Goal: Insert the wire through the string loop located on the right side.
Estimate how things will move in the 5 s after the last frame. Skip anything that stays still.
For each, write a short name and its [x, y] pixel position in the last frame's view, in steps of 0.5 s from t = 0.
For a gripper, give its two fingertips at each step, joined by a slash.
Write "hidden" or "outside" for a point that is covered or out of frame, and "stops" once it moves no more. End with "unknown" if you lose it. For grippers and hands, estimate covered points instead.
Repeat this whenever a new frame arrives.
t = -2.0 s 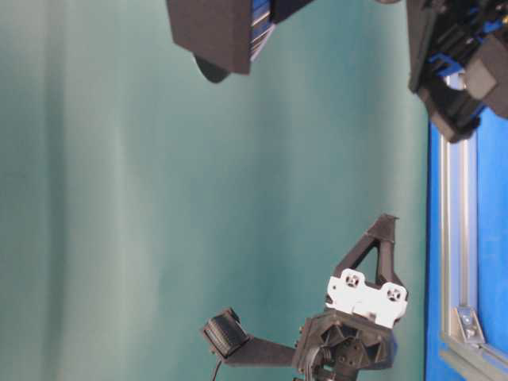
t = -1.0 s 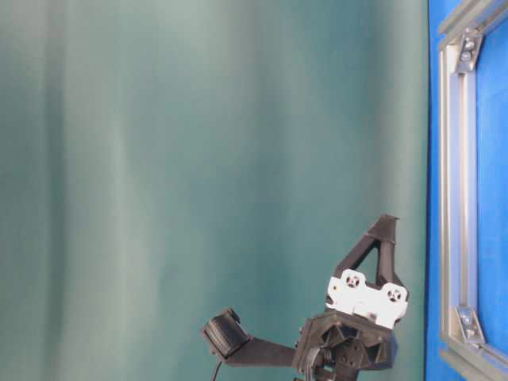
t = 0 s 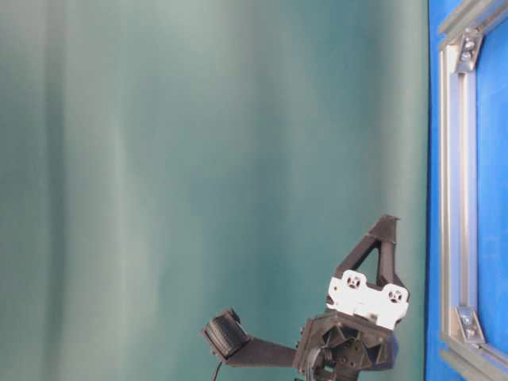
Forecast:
left gripper: [396, 217]/[393, 217] [396, 217]/[393, 217] [396, 217]/[393, 217] [396, 217]/[393, 217] [396, 217]/[393, 217] [396, 217]/[393, 217] [395, 217]/[392, 216] [394, 217]/[391, 216] [395, 215]/[392, 214] [425, 211]/[421, 211] [478, 207]/[472, 206]

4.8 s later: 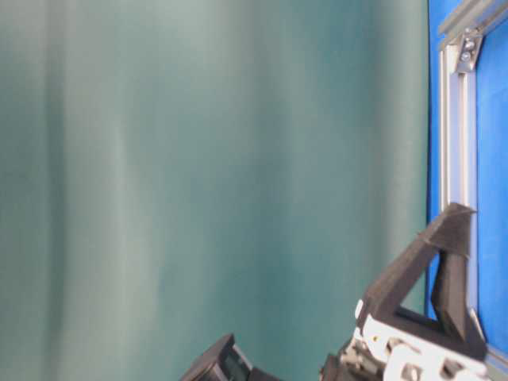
left gripper: [471, 209]/[465, 208] [490, 203]/[484, 202] outside outside outside outside outside outside outside outside outside

